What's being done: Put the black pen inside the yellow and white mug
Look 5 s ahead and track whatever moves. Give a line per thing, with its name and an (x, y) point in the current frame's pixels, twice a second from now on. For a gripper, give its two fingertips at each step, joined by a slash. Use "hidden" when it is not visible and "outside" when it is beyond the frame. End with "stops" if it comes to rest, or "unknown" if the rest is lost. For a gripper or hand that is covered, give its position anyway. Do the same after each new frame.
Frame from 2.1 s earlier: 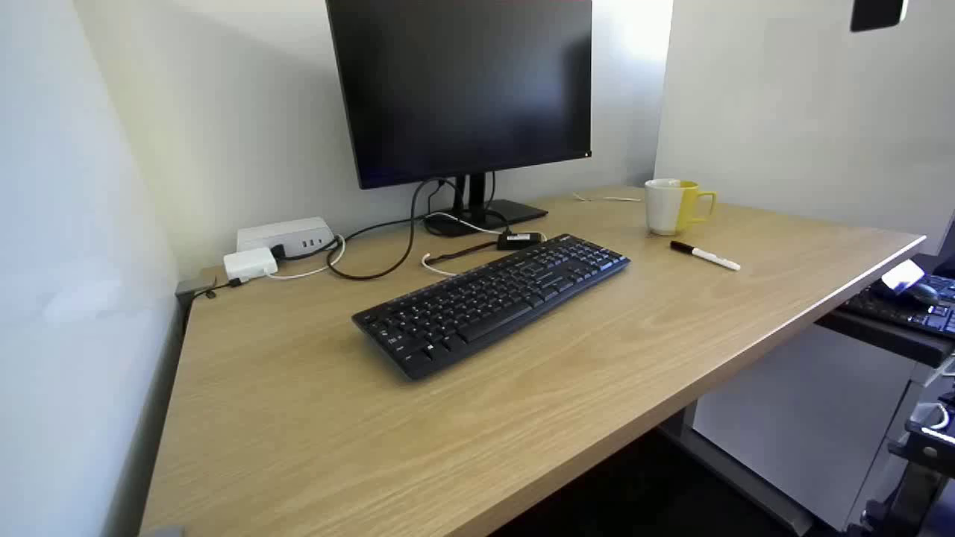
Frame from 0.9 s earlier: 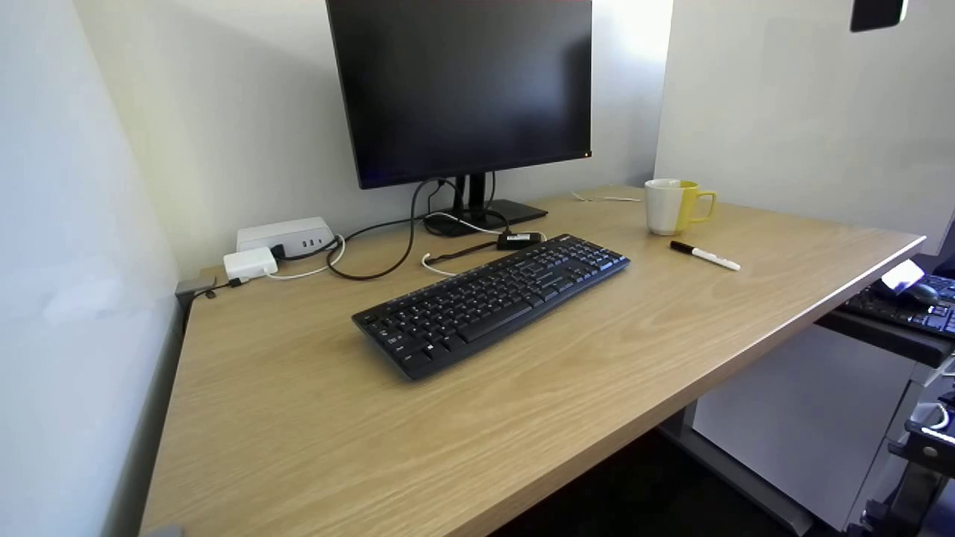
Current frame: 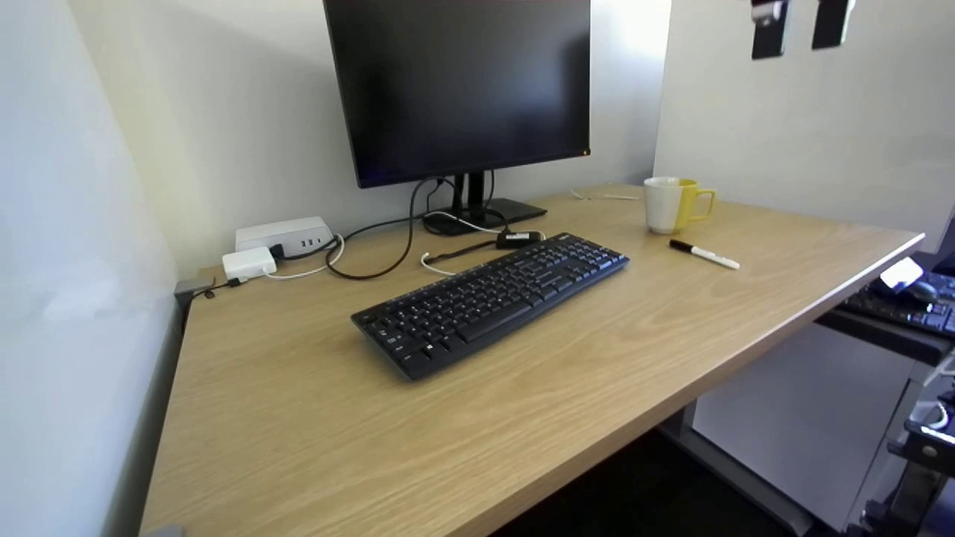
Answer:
gripper: (821, 49)/(770, 56) (808, 115)/(756, 123) (766, 116)/(714, 121) (758, 150)/(707, 155) (767, 164)/(714, 168) (766, 163)/(714, 168) (750, 196)/(701, 201) (743, 237)/(701, 244) (726, 239)/(687, 247) (721, 246)/(684, 255) (709, 255)/(686, 261)

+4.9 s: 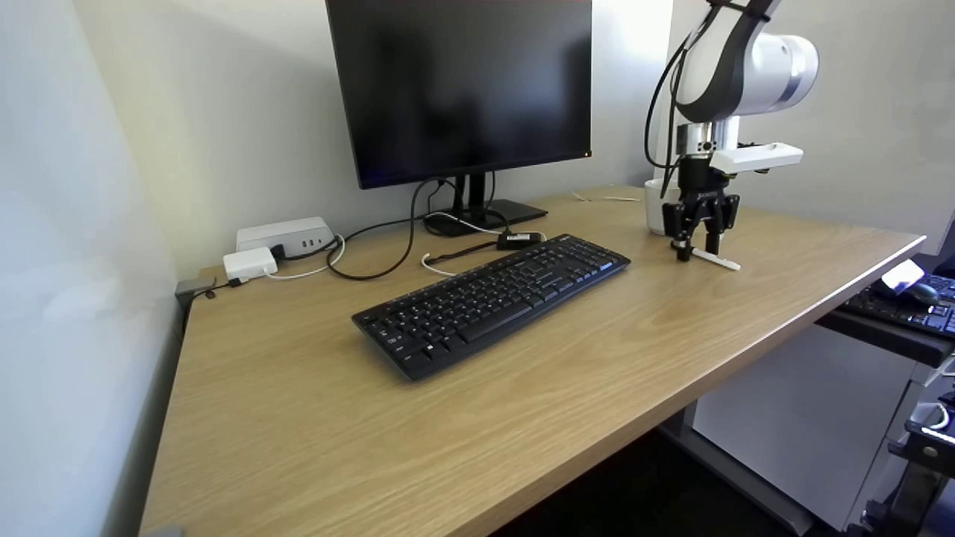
white marker pen with black cap: (704, 255) (702, 256) (692, 219) (682, 178) (675, 141) (687, 128) (691, 129) (689, 131) (689, 131) (684, 133) (675, 137)
gripper: (711, 255)/(686, 261) (700, 256)/(693, 258) (695, 250)/(689, 252) (672, 193)/(665, 194) (676, 135)/(668, 136) (688, 127)/(680, 129) (692, 130)/(684, 132) (691, 130)/(683, 132) (691, 130)/(683, 132) (684, 131)/(677, 133) (674, 137)/(667, 139)

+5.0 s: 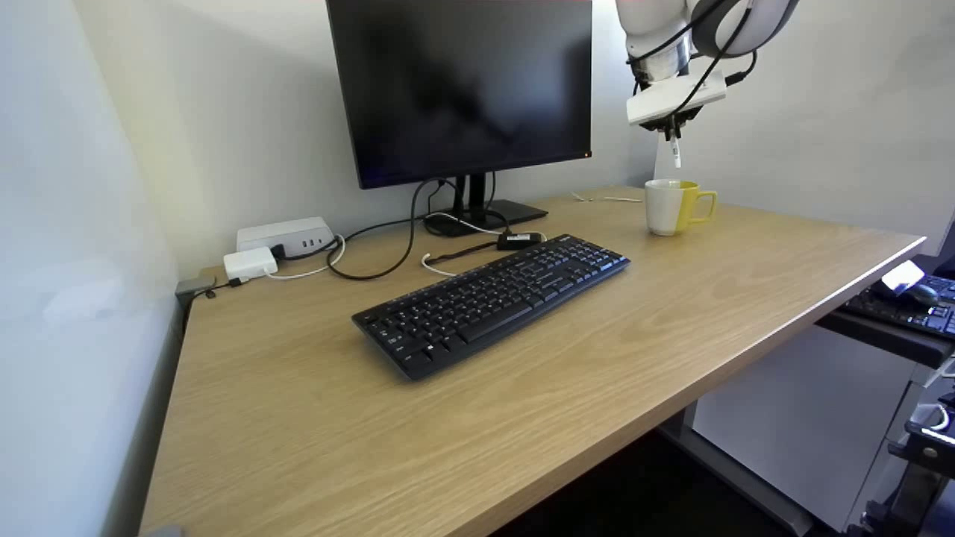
white marker pen with black cap: (675, 137) (668, 146) (670, 158) (677, 170) (676, 181) (676, 200) stops
gripper: (674, 137)/(667, 139) (668, 146)/(660, 148) (670, 151)/(663, 152) (677, 161)/(670, 163) (675, 164)/(668, 166) (681, 162)/(650, 169) (682, 146)/(635, 158) (700, 138)/(650, 153) (697, 151)/(648, 163) (776, 109)/(729, 115) (813, 92)/(768, 98)

